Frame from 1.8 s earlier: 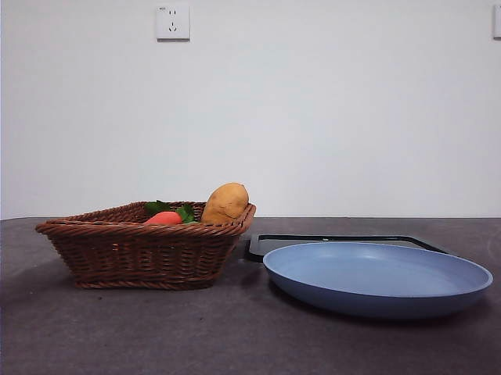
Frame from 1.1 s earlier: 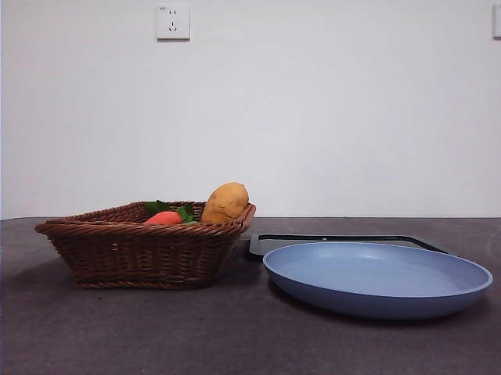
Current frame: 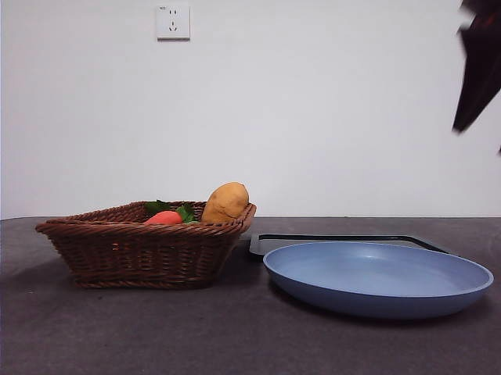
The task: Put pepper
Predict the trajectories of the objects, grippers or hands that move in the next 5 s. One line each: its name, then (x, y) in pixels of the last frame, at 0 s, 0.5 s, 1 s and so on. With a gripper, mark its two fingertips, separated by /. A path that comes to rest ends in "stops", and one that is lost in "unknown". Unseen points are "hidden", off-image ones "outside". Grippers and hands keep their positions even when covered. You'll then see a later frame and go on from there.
blue plate: (377, 279) (377, 279) (370, 274) (396, 154) (410, 84) (412, 76) (410, 74) (406, 110) (339, 134) (326, 146) (327, 146)
green pepper: hidden hidden hidden hidden hidden hidden hidden (186, 122) (285, 60) (319, 114) (323, 130)
left gripper: outside outside outside (93, 105)/(137, 85) (153, 183)/(195, 177) (163, 233)/(200, 231) (177, 239)/(194, 237) (179, 149)/(200, 149) (283, 77)/(309, 65) (314, 125)/(342, 122) (309, 126)/(344, 116)
right gripper: (456, 131)/(499, 152) (428, 249)/(472, 263) (438, 260)/(457, 263) (474, 140)/(486, 146) (497, 69)/(499, 77) (499, 60)/(499, 69) (499, 59)/(499, 67) (490, 96)/(499, 105) (421, 127)/(432, 134) (409, 135)/(420, 142) (412, 136)/(423, 144)

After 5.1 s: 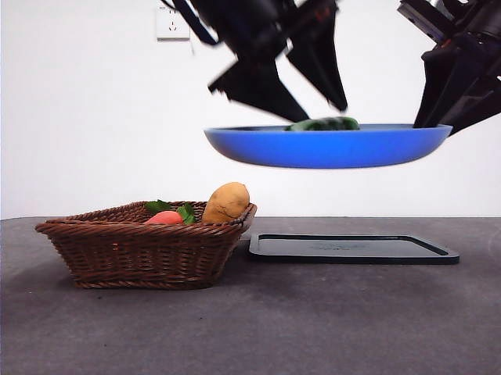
blue plate: (327, 145) (338, 170) (341, 210) (340, 235) stops
green pepper: (323, 130) (339, 157) (343, 202) (342, 228) stops
right gripper: (413, 136)/(423, 144) (415, 161)/(424, 169) (399, 208)/(407, 214) (399, 225)/(412, 232) (407, 195)/(434, 209) outside outside outside outside outside outside

